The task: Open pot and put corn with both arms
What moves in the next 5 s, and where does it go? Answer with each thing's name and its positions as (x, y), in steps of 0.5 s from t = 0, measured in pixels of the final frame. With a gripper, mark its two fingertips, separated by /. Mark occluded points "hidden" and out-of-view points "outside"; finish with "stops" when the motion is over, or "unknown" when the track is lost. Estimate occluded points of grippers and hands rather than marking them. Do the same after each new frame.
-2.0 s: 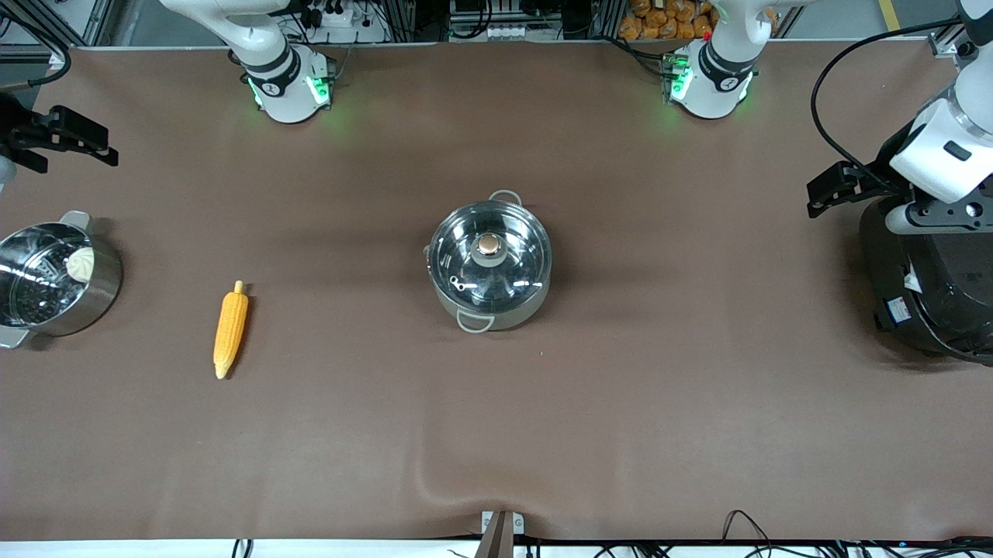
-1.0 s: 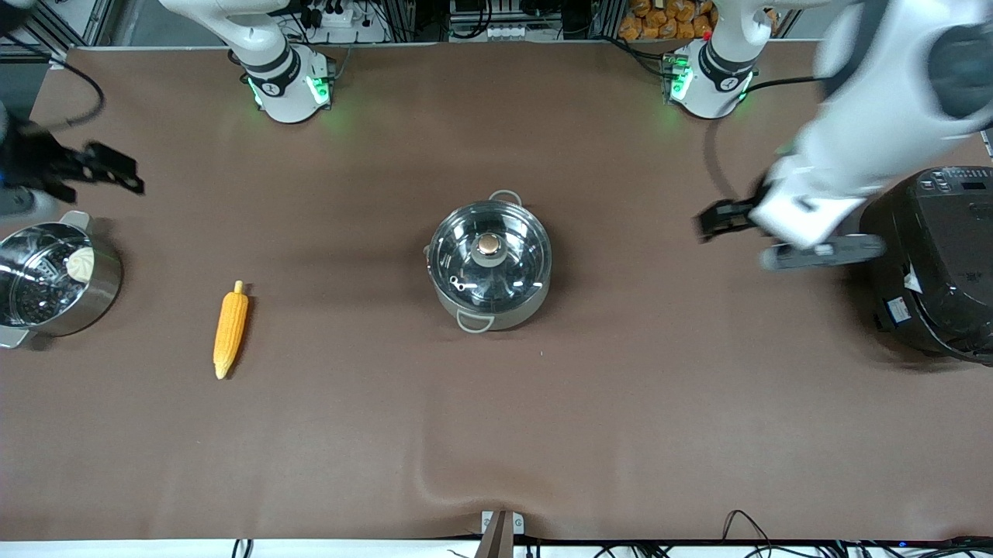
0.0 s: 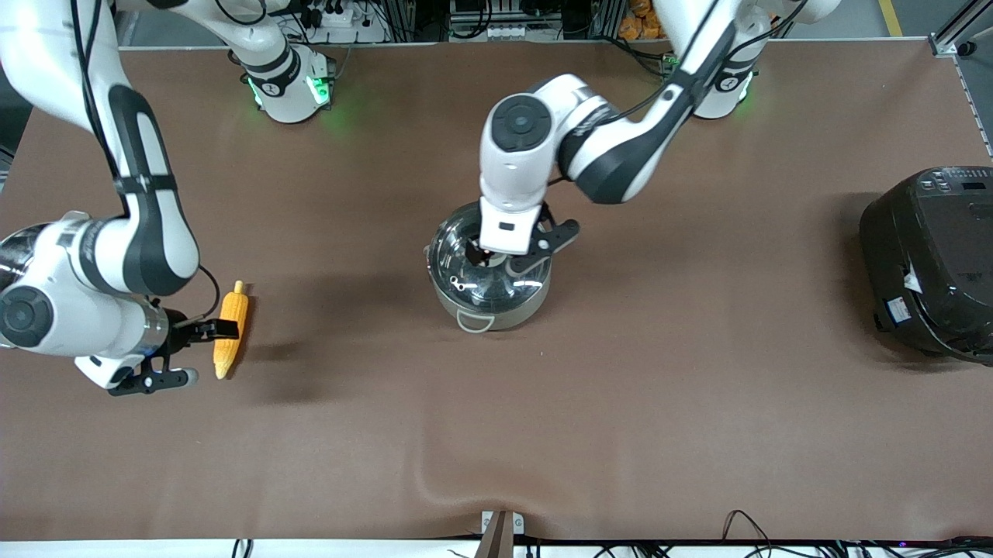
yellow corn cob: (230, 330) (230, 330) (230, 330) (230, 330) (230, 330) (232, 330) (257, 322) (295, 310) (333, 297) (421, 278) (457, 276)
glass pot lid with knob: (489, 254) (489, 254) (489, 254) (489, 254) (489, 254) (489, 254) (539, 259) (618, 265) (696, 272) (708, 282) (698, 289)
robot's left gripper: (485, 262)/(524, 235) (475, 267)/(512, 242) (474, 267)/(508, 244) (476, 264)/(503, 246) (476, 261)/(499, 245) (479, 260)/(498, 246) (477, 262)/(497, 248) (546, 256)/(568, 239) (692, 274)/(716, 261) (708, 288)/(729, 278) (694, 294)/(714, 285)
robot's right gripper: (188, 340)/(233, 333) (200, 335)/(241, 329) (204, 333)/(244, 326) (207, 330)/(246, 324) (218, 326)/(253, 320) (228, 326)/(246, 323) (230, 328)/(245, 323) (252, 314)/(267, 306) (323, 294)/(336, 282) (402, 278)/(412, 262) (437, 279)/(446, 264)

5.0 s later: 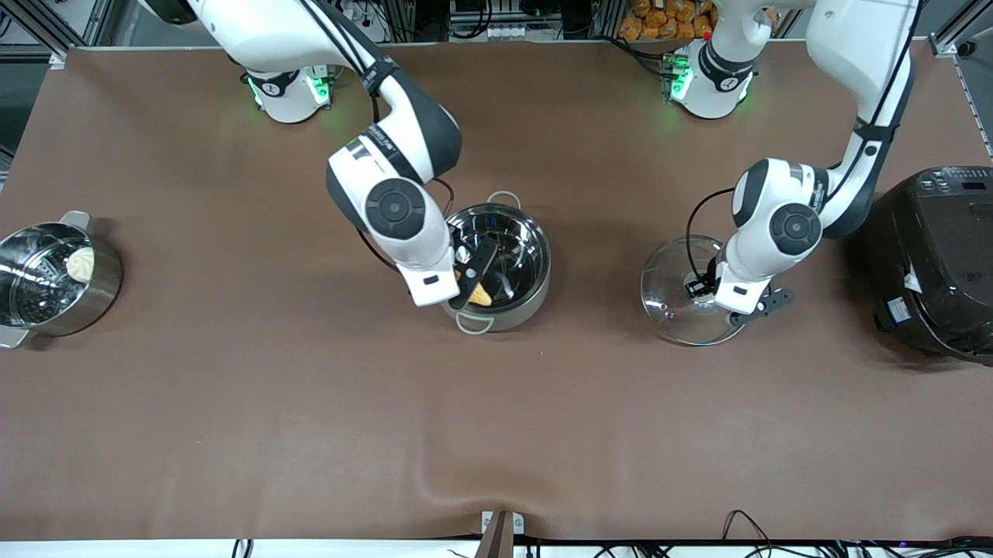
yellow corn cob: (459, 276) (471, 267) (483, 262) stops
robot's left gripper: (693, 294)/(712, 285) (689, 293)/(708, 284) (693, 301)/(731, 283) (774, 277)/(828, 260) (806, 243)/(867, 229) (813, 237)/(877, 227) stops
robot's right gripper: (438, 280)/(447, 264) (463, 273)/(469, 257) (475, 271)/(480, 255) (479, 268)/(484, 253) (476, 269)/(482, 254) (474, 274)/(487, 244) (439, 297)/(461, 259) (278, 338)/(321, 303) (166, 311)/(219, 285) (109, 241)/(168, 229) (64, 209)/(126, 207)

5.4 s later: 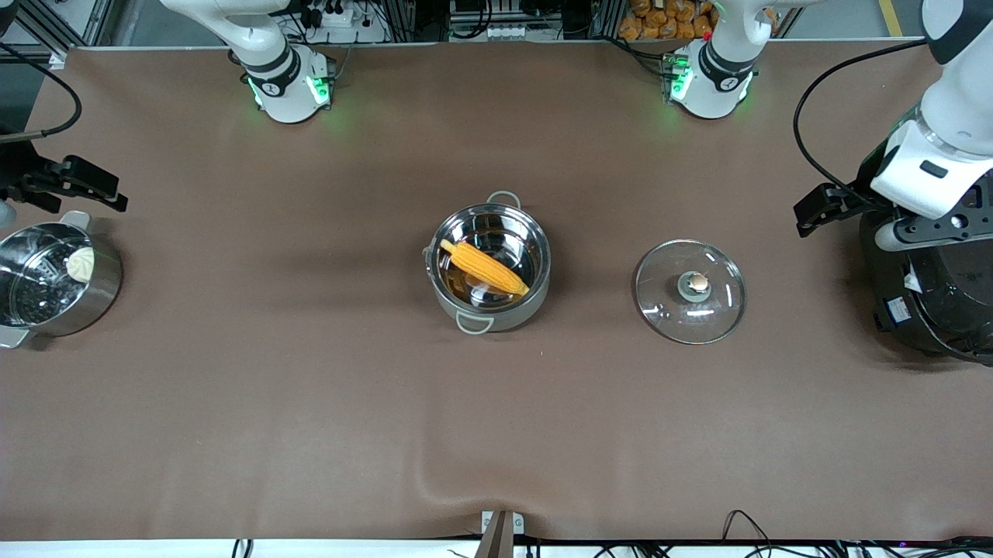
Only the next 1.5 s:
robot's left gripper: (803, 233)/(866, 224) (789, 231)/(852, 224) (793, 219)/(859, 220) (809, 212)/(876, 214)

